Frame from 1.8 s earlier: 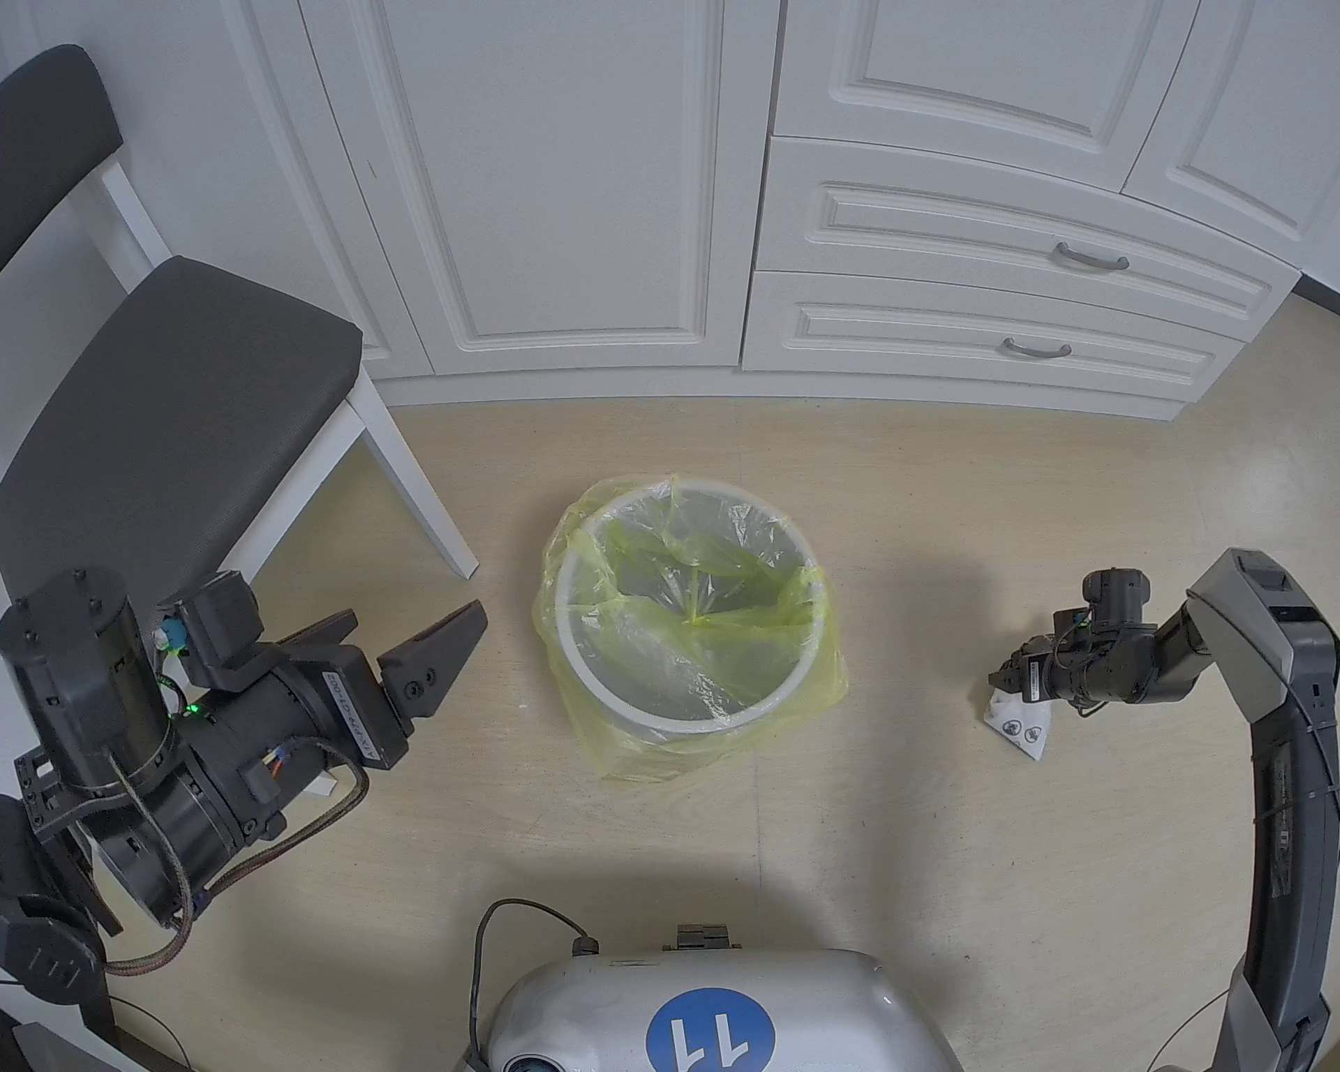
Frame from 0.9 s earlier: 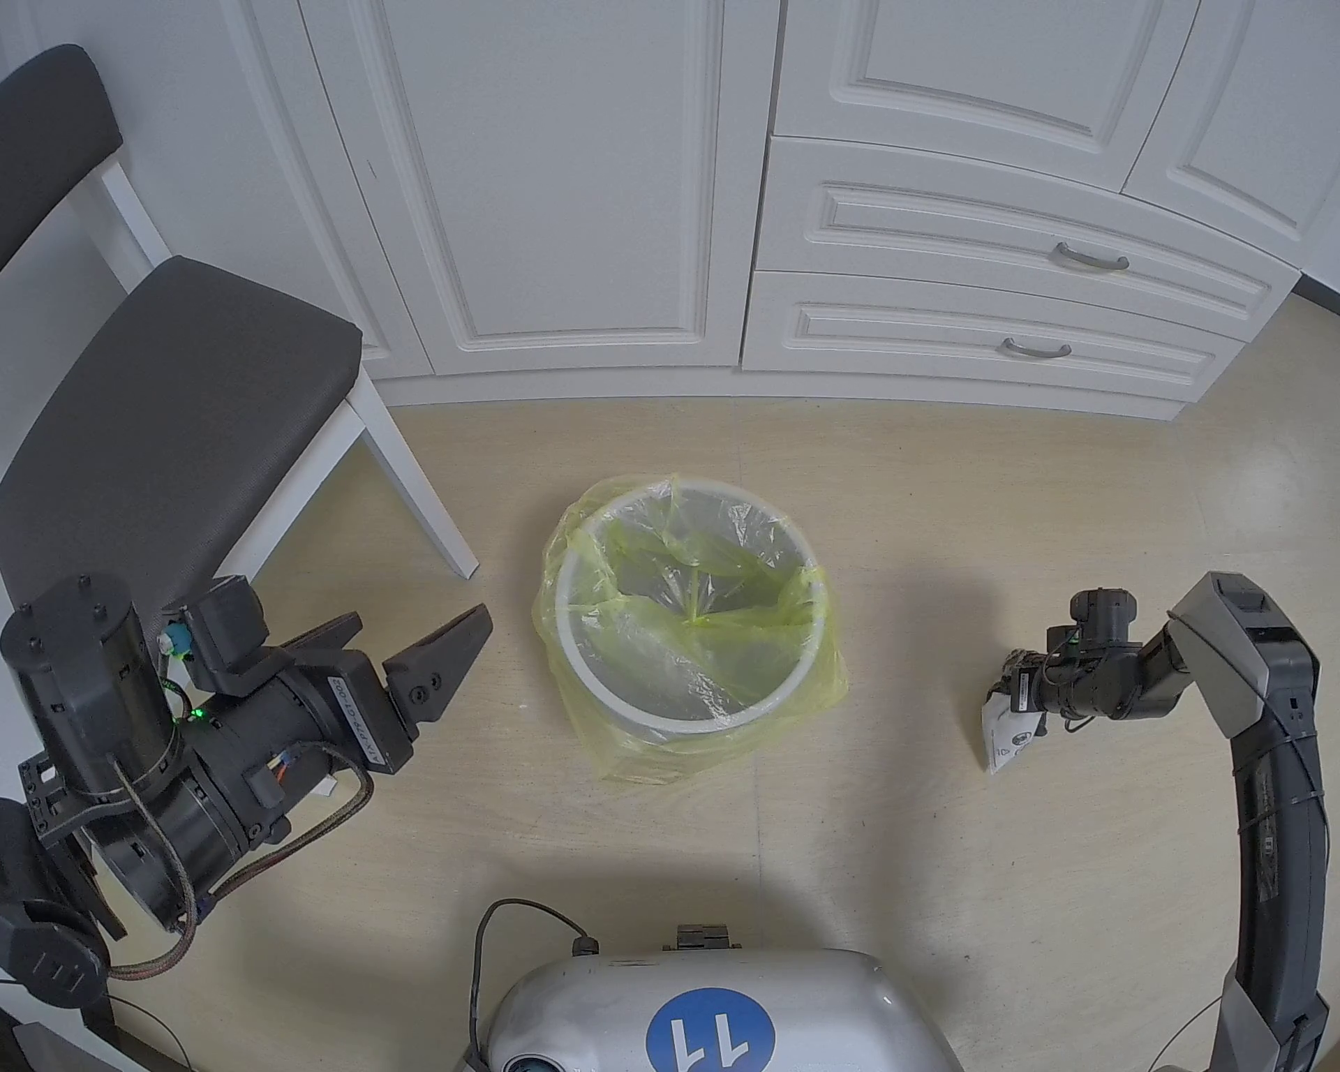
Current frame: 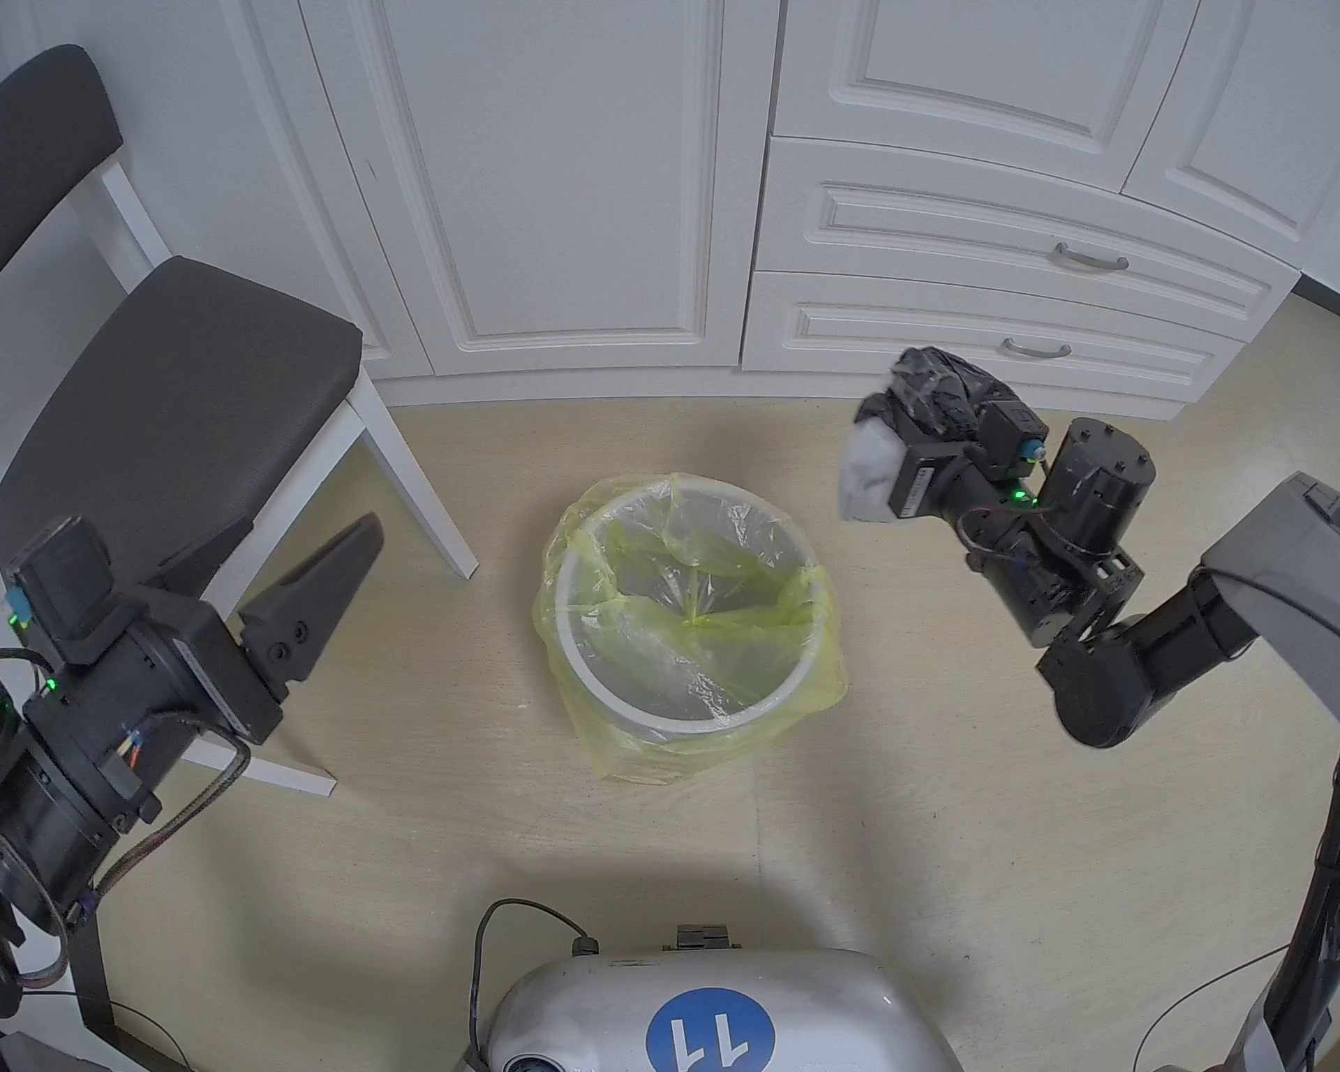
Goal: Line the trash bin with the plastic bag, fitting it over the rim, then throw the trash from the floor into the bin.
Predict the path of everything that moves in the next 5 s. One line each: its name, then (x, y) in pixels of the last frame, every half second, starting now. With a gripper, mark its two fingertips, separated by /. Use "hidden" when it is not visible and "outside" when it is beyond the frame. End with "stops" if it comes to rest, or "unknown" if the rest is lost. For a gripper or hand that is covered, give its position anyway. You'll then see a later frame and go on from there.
crumpled black and white plastic packaging: (917, 427) (754, 499) (722, 577) (721, 603) (692, 601) (688, 602) (685, 594) stops
robot's left gripper: (248, 524)/(370, 528) (212, 509)/(331, 521) (209, 512)/(328, 527) (174, 481)/(285, 490) (118, 443)/(217, 446) (118, 446)/(217, 450) (123, 451)/(224, 457) (118, 445)/(219, 448) (122, 451)/(225, 456) (113, 448)/(219, 456) (81, 437)/(192, 448)
robot's right gripper: (896, 413)/(909, 412) (719, 486)/(732, 484) (705, 575)/(718, 571) (698, 584)/(712, 580) (666, 590)/(679, 587) (637, 604)/(714, 584) (630, 599)/(732, 573) (635, 569)/(743, 543) (726, 460)/(834, 451) (876, 487)/(973, 483) (972, 537)/(1060, 552)

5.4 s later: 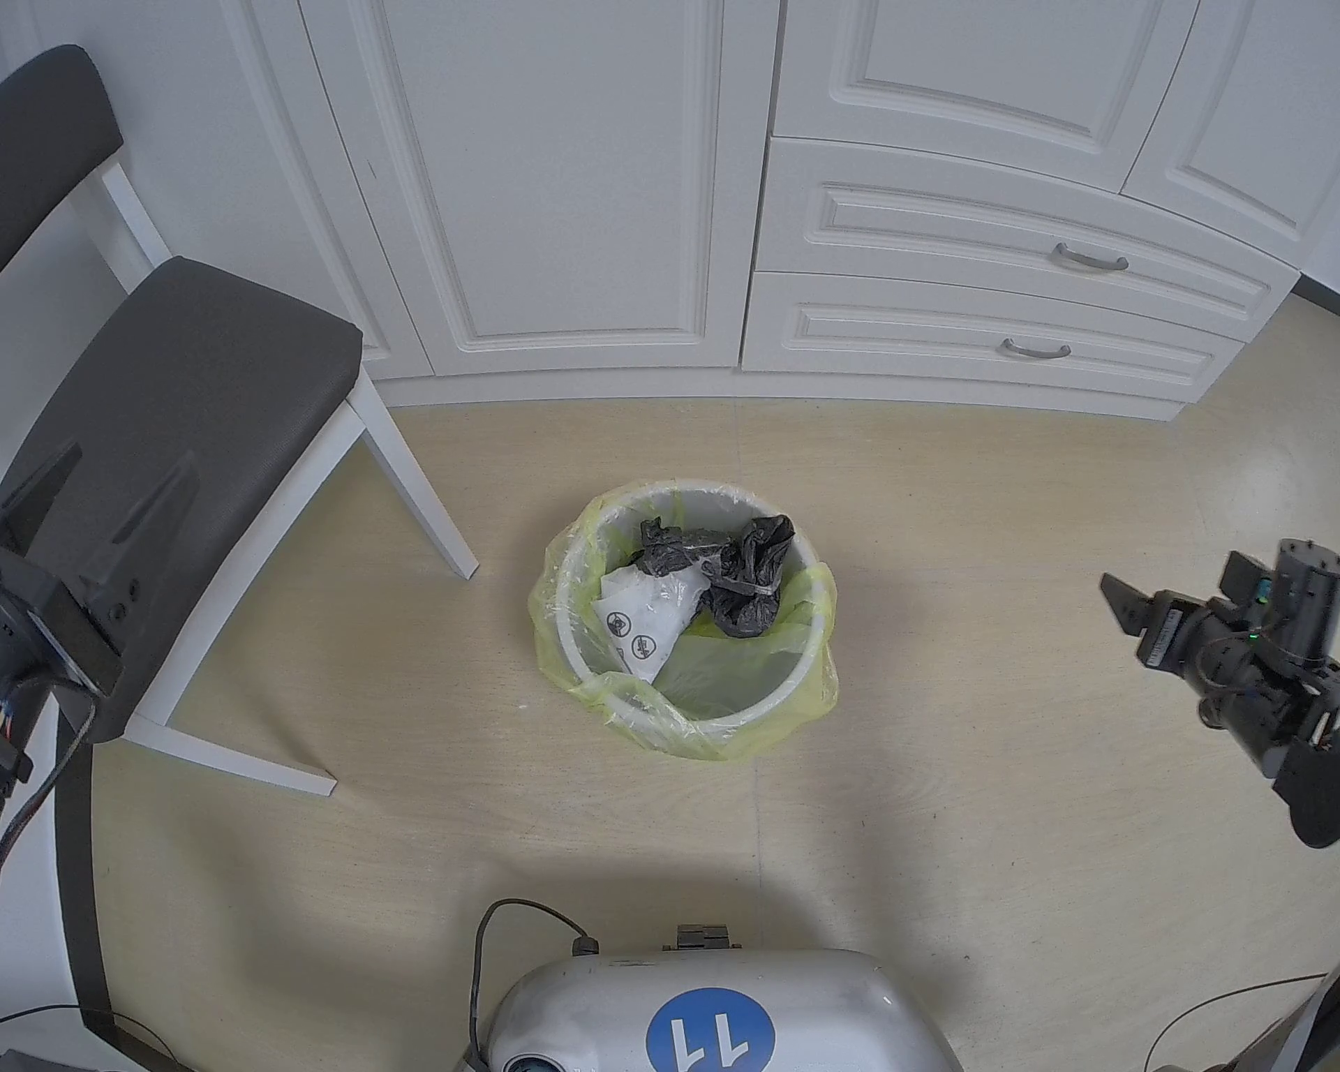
robot's left gripper: (77, 453)/(188, 469) (76, 540)/(187, 556) (8, 443)/(102, 426) outside outside outside outside outside outside outside outside
robot's right gripper: (1108, 584)/(1186, 606) (1215, 575)/(1293, 569) outside outside stops

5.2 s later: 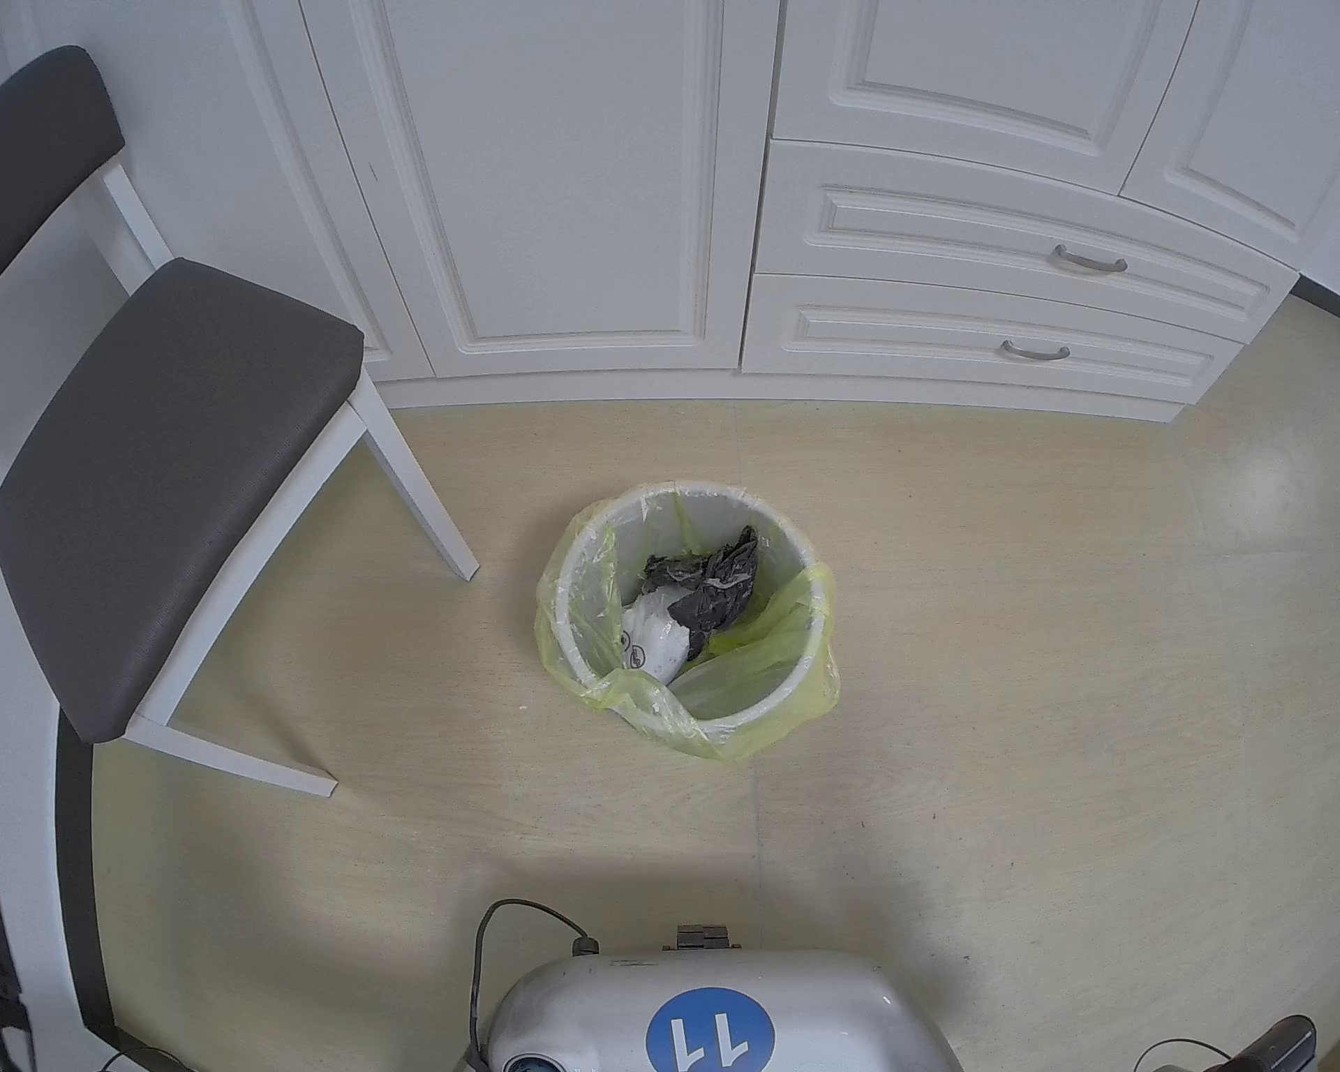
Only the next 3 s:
robot's left gripper: outside (31, 882)/(124, 923) (21, 884)/(107, 910) (19, 884)/(105, 910) (32, 887)/(120, 921) (62, 905)/(158, 952) (65, 906)/(161, 955)
robot's right gripper: outside outside (1318, 848)/outside (1267, 891)/(1334, 849) (1253, 906)/(1327, 849) (1239, 922)/(1321, 850) (1244, 915)/(1318, 868)

